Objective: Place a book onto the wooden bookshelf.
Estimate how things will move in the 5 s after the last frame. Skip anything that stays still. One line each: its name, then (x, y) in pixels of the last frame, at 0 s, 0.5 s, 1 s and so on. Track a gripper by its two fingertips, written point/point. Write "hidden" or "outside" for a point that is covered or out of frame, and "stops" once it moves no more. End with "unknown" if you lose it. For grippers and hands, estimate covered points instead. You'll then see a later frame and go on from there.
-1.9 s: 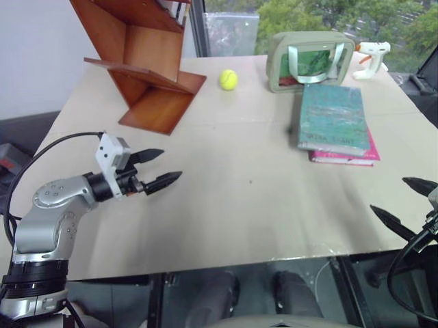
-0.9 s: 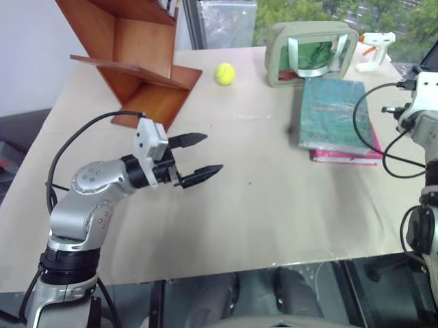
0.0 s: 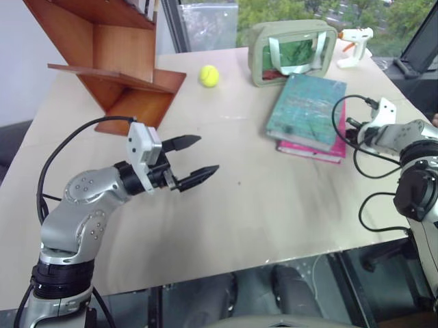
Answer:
teal book: (307, 111) (295, 109) (285, 108) (288, 103) (290, 94) (283, 100) (284, 100) (284, 100) (281, 99) (278, 97) (275, 99)
pink book: (314, 128) (301, 126) (286, 124) (288, 118) (294, 107) (290, 116) (291, 117) (291, 117) (288, 116) (283, 115) (278, 118)
left gripper: (202, 137)/(220, 165) (205, 137)/(222, 164) (204, 139)/(221, 166) (204, 137)/(221, 165) (204, 135)/(221, 163) (203, 135)/(220, 163) (207, 131)/(224, 159) (207, 130)/(224, 159) (203, 129)/(220, 158) (201, 130)/(218, 159) (199, 131)/(216, 160)
right gripper: (347, 130)/(344, 135) (332, 132)/(328, 136) (289, 150)/(285, 155) (278, 146)/(273, 150) (283, 124)/(279, 128) (254, 149)/(247, 152) (288, 143)/(281, 145) (304, 134)/(291, 138) (301, 129)/(284, 135) (289, 130)/(273, 138) (274, 134)/(259, 143)

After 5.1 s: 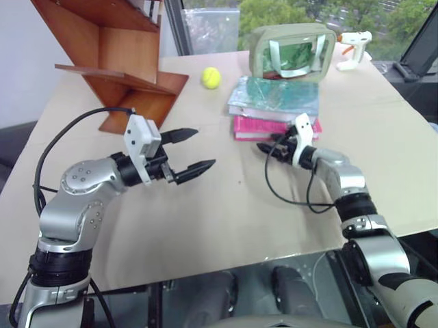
teal book: (274, 99) (252, 113) (255, 118) (255, 118) (248, 121) (244, 137) (247, 142) (246, 143) (243, 145) (245, 145) (234, 146)
pink book: (277, 118) (244, 139) (242, 152) (243, 153) (237, 154) (237, 154) (238, 153) (237, 154) (233, 156) stops
left gripper: (198, 131)/(216, 160) (185, 130)/(204, 159) (191, 134)/(207, 161) (196, 132)/(212, 159) (194, 139)/(213, 165) (194, 139)/(212, 165) (193, 140)/(210, 165) (188, 140)/(204, 165) (178, 138)/(195, 163) (172, 126)/(191, 151) (181, 122)/(198, 147)
right gripper: (271, 135)/(257, 144) (235, 158)/(224, 174) (273, 167)/(258, 182) (293, 111)/(278, 128) (273, 109)/(274, 119) (249, 144)/(245, 149) (257, 130)/(253, 134) (280, 131)/(276, 135) (281, 139)/(278, 142) (287, 120)/(284, 124) (261, 157)/(257, 161)

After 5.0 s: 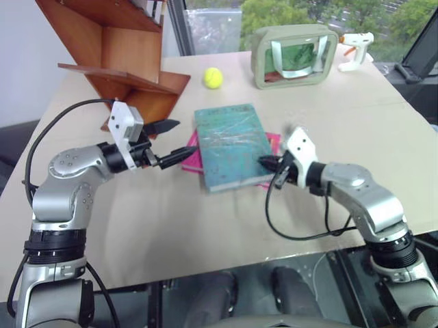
teal book: (234, 146) (240, 145) (223, 148) (221, 148) (218, 148) (217, 148) (202, 147) (201, 147) (198, 148) (191, 148) (196, 147)
left gripper: (181, 122)/(198, 147) (174, 129)/(192, 152) (174, 126)/(194, 150) (175, 147)/(192, 173) (175, 172)/(189, 200) (176, 158)/(195, 182) (164, 138)/(186, 157) (174, 123)/(195, 140) (194, 119)/(214, 130) (194, 107)/(213, 118) (190, 113)/(209, 118)
right gripper: (261, 157)/(257, 161) (289, 135)/(286, 138) (260, 161)/(257, 164) (255, 143)/(251, 146) (272, 119)/(268, 122) (251, 148)/(247, 153) (225, 163)/(221, 167) (248, 148)/(244, 151) (240, 139)/(237, 143) (244, 147)/(240, 150) (261, 125)/(242, 148)

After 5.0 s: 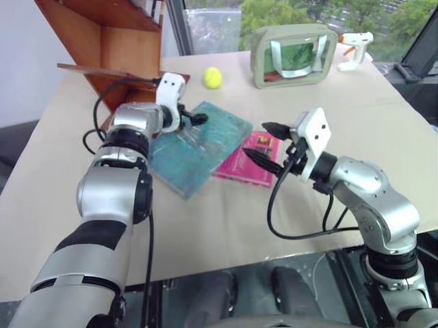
teal book: (196, 147) (207, 162) (201, 163) (210, 162) (215, 161) (221, 161) (228, 161) (227, 157) (214, 135) (250, 65) (200, 56)
pink book: (231, 154) (233, 154) (229, 154) (237, 154) (243, 155) (249, 156) (255, 157) (255, 157) (255, 156) (251, 156) (243, 152)
left gripper: (190, 113)/(209, 118) (240, 127)/(244, 131) (189, 82)/(203, 92) (160, 182)/(161, 187) (181, 197)/(184, 210) (200, 184)/(207, 202) (209, 172)/(218, 192) (213, 174)/(215, 184) (196, 156)/(196, 168) (214, 64)/(224, 75) (183, 47)/(190, 63)
right gripper: (261, 125)/(242, 148) (287, 136)/(266, 159) (295, 150)/(275, 176) (285, 159)/(276, 176) (292, 157)/(279, 185) (303, 153)/(287, 188) (316, 152)/(299, 188) (310, 157)/(294, 194) (300, 150)/(284, 189) (328, 131)/(305, 162) (331, 114)/(304, 148)

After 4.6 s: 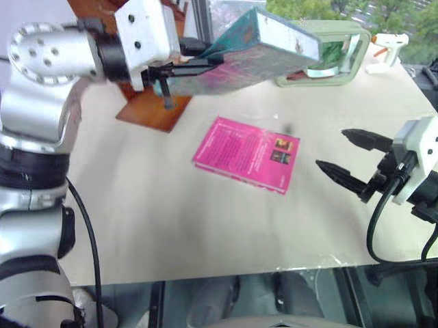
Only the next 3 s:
teal book: (240, 55) (190, 56) (140, 58) (117, 57) (122, 57) (128, 55) (120, 53)
pink book: (247, 154) (242, 152) (237, 150) (234, 150) (237, 150) (242, 151) (238, 150)
left gripper: (216, 46)/(224, 60) (175, 48)/(181, 63) (134, 49)/(138, 66) (120, 46)/(134, 83) (181, 87)/(189, 101) (185, 66)/(195, 68) (168, 41)/(178, 38)
right gripper: (342, 131)/(315, 161) (328, 110)/(301, 144) (314, 89)/(287, 128) (310, 77)/(285, 118) (324, 69)/(299, 112) (328, 76)/(302, 118) (326, 81)/(300, 120)

